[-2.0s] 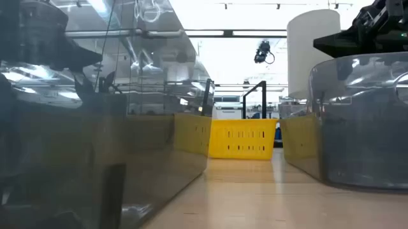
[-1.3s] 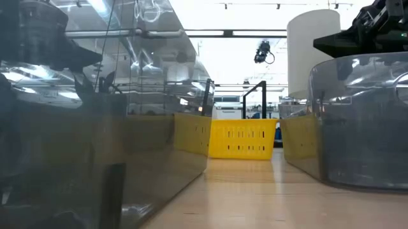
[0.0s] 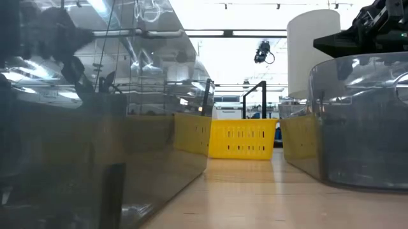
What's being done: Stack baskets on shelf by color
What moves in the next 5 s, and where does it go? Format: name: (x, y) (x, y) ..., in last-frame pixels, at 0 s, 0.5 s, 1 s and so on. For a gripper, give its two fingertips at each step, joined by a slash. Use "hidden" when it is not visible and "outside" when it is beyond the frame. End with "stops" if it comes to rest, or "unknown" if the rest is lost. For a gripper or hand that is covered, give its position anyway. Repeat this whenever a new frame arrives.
robot's left gripper: (97, 36)/(95, 32) outside (96, 47)/(96, 46) (69, 29)/(69, 29) outside outside outside outside outside outside outside

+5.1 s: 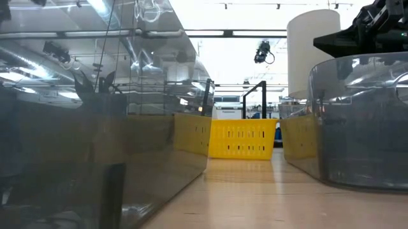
smoky transparent plastic bin: hidden hidden hidden hidden hidden hidden hidden hidden hidden (73, 16) (73, 29)
robot's left gripper: outside outside outside outside outside outside outside (17, 13)/(17, 12) (76, 42)/(76, 42) (120, 37)/(120, 37) (129, 52)/(128, 52)

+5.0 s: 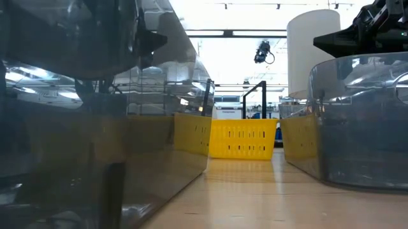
smoky transparent plastic bin: (73, 29) (86, 29) (87, 31) (90, 46) (92, 77) stops
robot's left gripper: (129, 52)/(128, 52) (139, 50)/(138, 50) (139, 53)/(138, 52) (136, 66)/(132, 63) (160, 54)/(150, 42) outside outside outside (351, 37)/(364, 19) (368, 42)/(405, 10) (347, 84)/(364, 76)

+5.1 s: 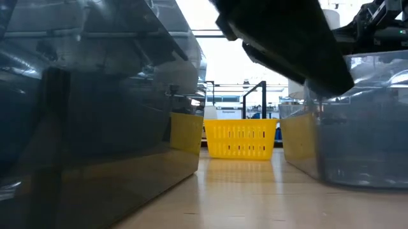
smoky transparent plastic bin: (352, 123) (326, 126) (312, 127) (312, 127) (312, 127) (315, 110) (320, 82) (325, 54) (245, 32) (201, 6) (169, 3)
robot's left gripper: (339, 91)/(351, 86) (327, 91)/(329, 89) (326, 35)/(329, 26) (347, 15)/outside (375, 49)/outside (346, 112)/(380, 106) (348, 117)/(349, 117) outside outside outside outside

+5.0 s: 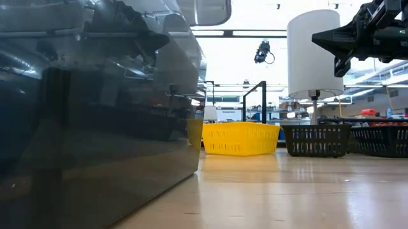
smoky transparent plastic bin: (89, 119) (89, 119) (89, 119) (89, 119) (89, 119) (89, 119) (88, 119) (83, 118) (83, 118) (83, 118) (79, 116)
smoky transparent plastic bin: (92, 78) (92, 78) (92, 78) (92, 78) (92, 78) (92, 78) (91, 78) (85, 78) (85, 78) (85, 78) (81, 78)
smoky transparent plastic bin: (169, 3) (117, 4) (101, 10) (99, 19) (101, 24) (102, 29) (98, 33) (89, 41) (89, 41) (89, 41) (84, 43)

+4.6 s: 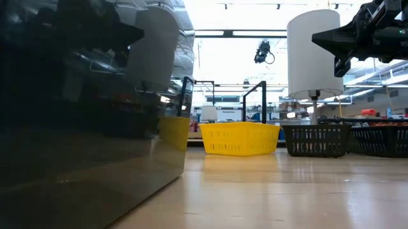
smoky transparent plastic bin: (83, 118) (78, 116) (81, 108) (121, 78) (160, 48) (198, 56) (223, 71) (223, 82) (222, 94) (228, 104) (230, 113)
smoky transparent plastic bin: (85, 78) (80, 78) (83, 75) (122, 55) (161, 35) (199, 47) (223, 64) (223, 77) (222, 89) (228, 99) (230, 108)
smoky transparent plastic bin: (89, 41) (82, 44) (84, 43) (123, 32) (162, 20) (199, 37) (224, 57) (223, 71) (223, 84) (228, 94) (230, 104)
robot's left gripper: outside outside outside outside outside (199, 43)/(199, 42) (224, 66)/(225, 66) (225, 77)/(226, 77) (226, 90)/(227, 90) (230, 99)/(231, 99) (230, 109)/(230, 109)

